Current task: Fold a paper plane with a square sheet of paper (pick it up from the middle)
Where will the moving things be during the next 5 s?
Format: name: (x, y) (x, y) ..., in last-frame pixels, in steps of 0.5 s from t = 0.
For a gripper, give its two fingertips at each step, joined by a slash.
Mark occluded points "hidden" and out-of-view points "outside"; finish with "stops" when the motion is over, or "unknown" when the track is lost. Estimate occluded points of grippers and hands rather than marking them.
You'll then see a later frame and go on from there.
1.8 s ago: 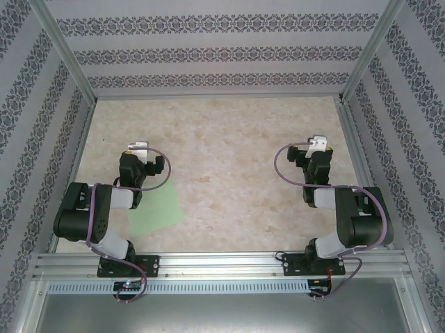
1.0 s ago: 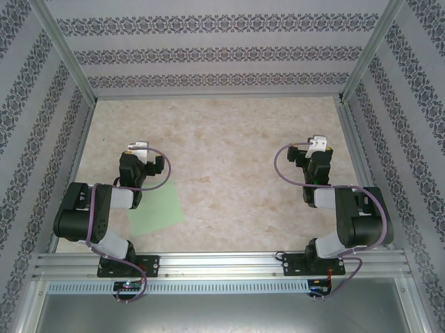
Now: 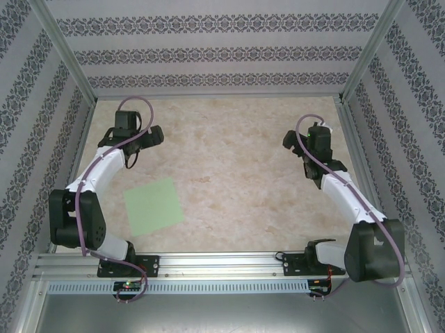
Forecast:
light green paper sheet: (153, 206) (153, 206) (153, 206) (170, 198) (209, 182) (218, 177) (218, 176) (221, 178) (230, 183) (234, 186) (234, 186)
robot's left gripper: (134, 142)/(157, 134) (142, 200)/(163, 187) (152, 211)/(174, 198) (166, 205)/(188, 193) (208, 184)/(228, 173) (207, 166)/(225, 153) (158, 168)/(173, 152) (154, 170)/(171, 155) stops
robot's right gripper: (291, 136)/(312, 147) (260, 148)/(281, 158) (253, 148)/(274, 157) (260, 149)/(281, 159) (274, 154)/(294, 166) (253, 157)/(276, 164) (199, 168)/(220, 165) (207, 178)/(228, 175) (223, 190)/(245, 187) (220, 186)/(242, 178) (223, 188)/(243, 180)

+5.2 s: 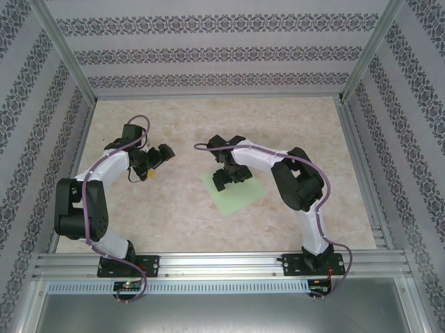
light green paper sheet: (234, 186) (233, 186) (226, 180) (211, 168) (219, 175) stops
robot's left gripper: (154, 173)/(171, 158) (154, 173)/(171, 158) (154, 172)/(171, 158) (162, 173)/(178, 160) (167, 174)/(184, 161) (181, 173)/(195, 163) (188, 170)/(200, 162) (189, 170)/(201, 163) (191, 171)/(202, 165) (194, 172)/(203, 167) (198, 173)/(206, 168)
robot's right gripper: (223, 189)/(242, 181) (224, 188)/(240, 182) (222, 184)/(227, 183) (209, 166)/(215, 167) (220, 167)/(233, 168) (224, 167)/(235, 168) (226, 170)/(237, 171) stops

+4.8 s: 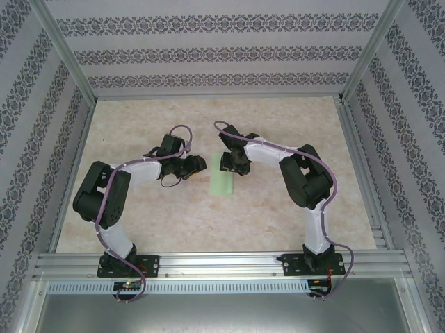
robot's left gripper: (198, 172)/(205, 168) (199, 172)/(206, 167) (202, 170)/(208, 166) (207, 172)/(212, 170) (207, 171)/(211, 168) (200, 167)/(205, 165) (202, 168)/(207, 166) (207, 172)/(211, 170) (209, 172)/(213, 170) (215, 172)/(216, 171) (214, 176)/(215, 176)

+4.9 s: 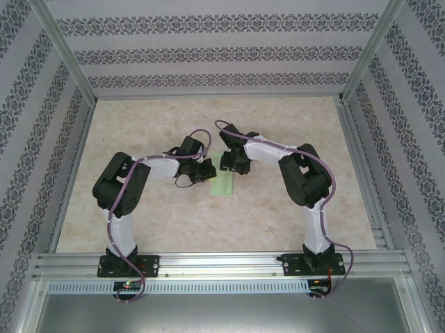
robot's right gripper: (226, 171)/(238, 174) (226, 171)/(238, 173) (230, 168)/(241, 172) (220, 170)/(220, 170) (222, 174)/(222, 174) (225, 175)/(225, 175) (237, 171)/(237, 171) (220, 166)/(220, 166) (229, 163)/(229, 163) (232, 150)/(232, 150) (224, 159)/(224, 159)

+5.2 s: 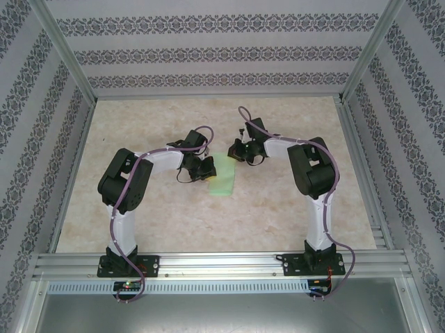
light green paper sheet: (222, 173) (222, 173) (222, 173) (222, 173) (222, 173) (222, 173) (222, 173) (222, 174) (223, 176) (224, 178) (221, 185)
robot's left gripper: (213, 179)/(213, 179) (213, 179)/(213, 178) (213, 179)/(213, 179) (213, 179)/(213, 179) (213, 179)/(213, 179) (213, 179)/(213, 179) (213, 179)/(213, 179) (214, 177)/(214, 177) (216, 177)/(218, 176) (206, 180)/(210, 178) (198, 190)/(202, 188)
robot's right gripper: (229, 156)/(229, 156) (234, 152)/(234, 152) (223, 175)/(223, 175) (227, 183)/(227, 183) (232, 187)/(232, 187) (223, 187)/(223, 187) (229, 195)/(229, 195) (229, 168)/(229, 168) (227, 165)/(227, 165) (233, 176)/(233, 176) (223, 189)/(223, 189)

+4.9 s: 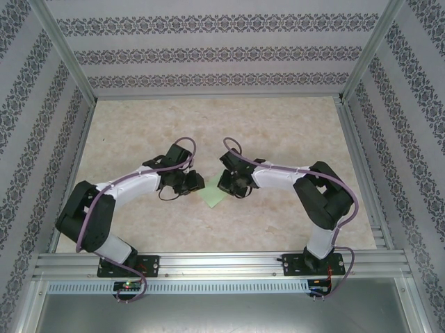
light green paper sheet: (221, 185) (221, 185) (225, 182) (228, 180) stops
robot's left gripper: (198, 189)/(203, 187) (198, 190)/(202, 188) (204, 189)/(208, 187) (217, 188)/(218, 187) (228, 186)/(229, 186) (229, 190)/(230, 189) stops
robot's right gripper: (224, 190)/(224, 190) (217, 185)/(217, 185) (225, 179)/(225, 179) (230, 168)/(230, 168) (235, 177)/(235, 177) (234, 179)/(234, 179) (234, 183)/(234, 183) (234, 183)/(234, 183) (234, 184)/(234, 184) (236, 183)/(236, 183) (248, 174)/(248, 174)

